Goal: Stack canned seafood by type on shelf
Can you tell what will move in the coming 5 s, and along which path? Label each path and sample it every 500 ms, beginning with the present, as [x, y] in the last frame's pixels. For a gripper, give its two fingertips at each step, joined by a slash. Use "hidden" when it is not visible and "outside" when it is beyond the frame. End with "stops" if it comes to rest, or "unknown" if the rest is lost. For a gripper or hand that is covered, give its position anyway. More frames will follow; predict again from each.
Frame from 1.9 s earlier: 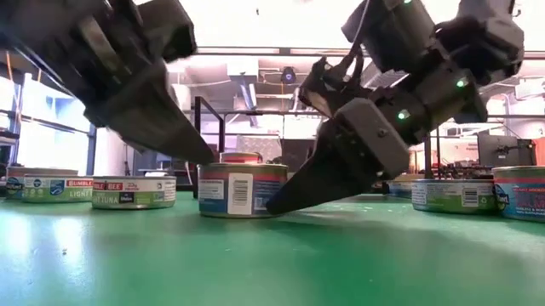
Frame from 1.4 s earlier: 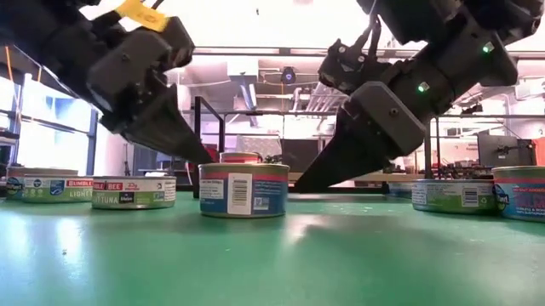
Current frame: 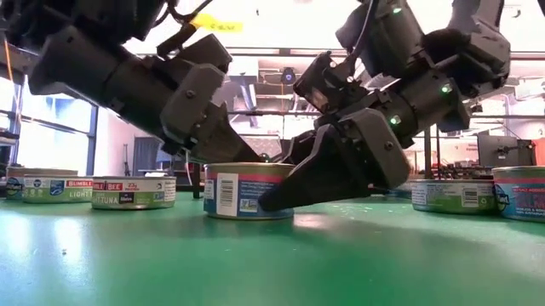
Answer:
blue and pink salmon can: [249, 191] [247, 185] [244, 190] [256, 173] [268, 156] [279, 139] [283, 150] [287, 158] [290, 162] stops
robot's left gripper: [255, 194]/[256, 194] [259, 198]/[259, 198] [267, 174]/[267, 174] [205, 86]/[205, 86] [137, 91]/[137, 91] [152, 87]/[152, 87] [243, 82]/[243, 82] [261, 89]/[261, 89] [286, 107]/[286, 107] [293, 132]/[293, 132] [295, 136]/[295, 136]
robot's right gripper: [255, 196]/[253, 185] [244, 178]/[251, 185] [246, 190]/[254, 189] [258, 185]/[271, 181] [257, 120]/[276, 126] [271, 139]/[291, 138] [278, 150]/[297, 153] [282, 156]/[297, 155] [295, 164]/[304, 160] [290, 148]/[300, 145] [308, 134]/[317, 130]

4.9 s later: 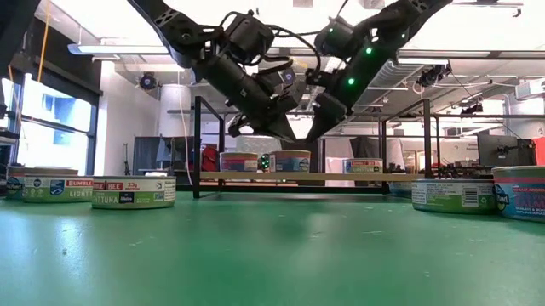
green and white tuna can: [363, 167] [363, 167] [363, 167] [363, 167] [363, 167] [363, 167] [363, 167] [363, 167] [363, 167] [368, 167] [374, 167]
robot's left gripper: [293, 140]/[293, 140] [294, 81]/[294, 81] outside outside outside outside outside outside outside outside outside
robot's right gripper: [307, 140]/[315, 135] [304, 122]/[314, 121] [279, 114]/[289, 121] [285, 156]/[287, 156] [279, 133]/[279, 133] [292, 154]/[292, 154] [283, 158]/[283, 158] [290, 114]/[290, 114] [338, 128]/[338, 128] [351, 162]/[351, 162] [362, 161]/[362, 161]

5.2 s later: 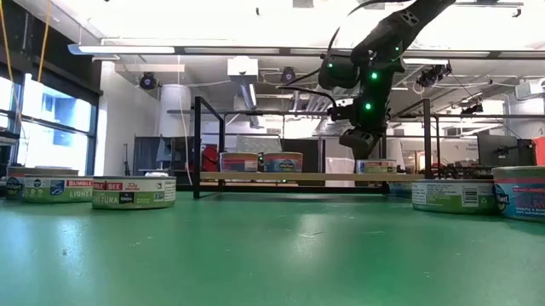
green and white tuna can: [456, 196] [456, 196] [456, 196] [391, 197] [347, 197] [347, 197] [347, 197] [336, 196] [332, 197] [329, 197] [322, 196]
robot's left gripper: outside outside [204, 12]/[204, 12] [310, 8]/[310, 8] [273, 66]/[273, 66] [280, 166]/[280, 166] [305, 210]/[305, 210] [293, 193]/[293, 193] [278, 158]/[278, 158] [290, 179]/[290, 179] [292, 180]/[292, 180]
robot's right gripper: [361, 160]/[361, 160] [346, 107]/[346, 107] [431, 76]/[431, 76] [410, 191]/[410, 191] [380, 127]/[380, 127] [406, 201]/[387, 186] [357, 207]/[349, 197] [347, 220]/[349, 211] [361, 214]/[362, 206] [345, 211]/[341, 201] [331, 202]/[326, 191]

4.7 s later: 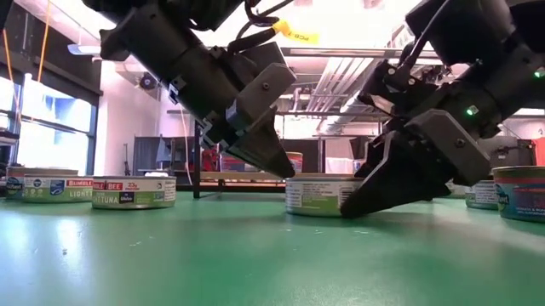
green and white tuna can: [328, 197] [318, 195] [313, 196] [318, 196] [313, 197] stops
robot's left gripper: [292, 178]/[292, 178] [302, 186]/[302, 186] [308, 182]/[308, 182] [283, 120]/[283, 120] [284, 173]/[284, 173] [291, 192]/[291, 192] [291, 194]/[291, 194] [291, 194]/[291, 194] [292, 193]/[292, 193] [295, 189]/[295, 189] [296, 129]/[296, 129]
robot's right gripper: [337, 207]/[333, 196] [321, 202]/[322, 195] [323, 207]/[323, 201] [337, 210]/[339, 202] [338, 214]/[337, 212] [332, 215]/[322, 192] [359, 214]/[348, 189] [339, 176]/[343, 167] [337, 157]/[338, 147] [346, 155]/[344, 160] [342, 147]/[331, 162]

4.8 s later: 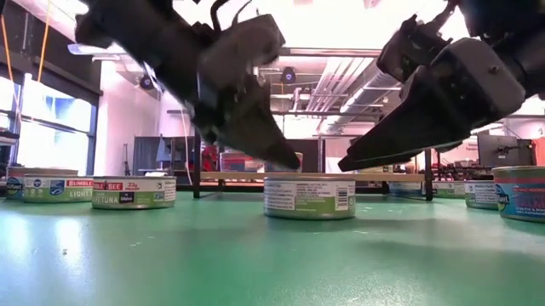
green and white tuna can: [309, 198] [309, 198] [309, 198] [306, 198] [300, 199] [291, 191] [290, 185] [294, 195] [310, 196] [317, 196] [309, 195]
green and white tuna can: [134, 192] [134, 192] [134, 192] [134, 192] [138, 192] [150, 193] [158, 192] [158, 192] [165, 192] [171, 192] [174, 192]
robot's left gripper: [295, 165]/[295, 165] [269, 107]/[269, 107] [223, 166]/[223, 166] [238, 175]/[238, 175] [255, 190]/[255, 190] [269, 186]/[269, 186] [242, 150]/[242, 150] [235, 156]/[235, 156] [264, 198]/[264, 198] [281, 191]/[281, 191] [282, 187]/[282, 187]
robot's right gripper: [352, 155]/[340, 167] [331, 145]/[314, 157] [362, 155]/[347, 153] [349, 180]/[335, 179] [318, 204]/[305, 194] [292, 197]/[293, 196] [296, 190]/[306, 185] [338, 184]/[335, 180] [322, 182]/[317, 173] [314, 157]/[306, 155] [366, 199]/[353, 183]

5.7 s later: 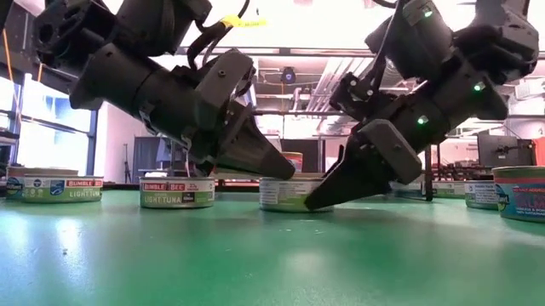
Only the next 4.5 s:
green and white tuna can: [297, 195] [284, 198] [271, 201] [228, 203] [202, 204] [192, 201] [211, 196] [205, 201] [210, 200] [210, 199]
robot's left gripper: [286, 190]/[286, 190] [249, 145]/[249, 145] [234, 194]/[234, 194] [258, 153]/[258, 153] [140, 130]/[140, 130] [136, 222]/[136, 222] [179, 210]/[179, 210] [126, 132]/[126, 132] [173, 211]/[173, 211] [186, 187]/[186, 187]
robot's right gripper: [311, 204]/[311, 196] [350, 207]/[341, 196] [315, 192]/[299, 182] [272, 236]/[265, 211] [326, 245]/[280, 212] [262, 208]/[248, 189] [240, 196]/[247, 180] [238, 198]/[245, 183] [216, 210]/[232, 194] [219, 236]/[235, 213]

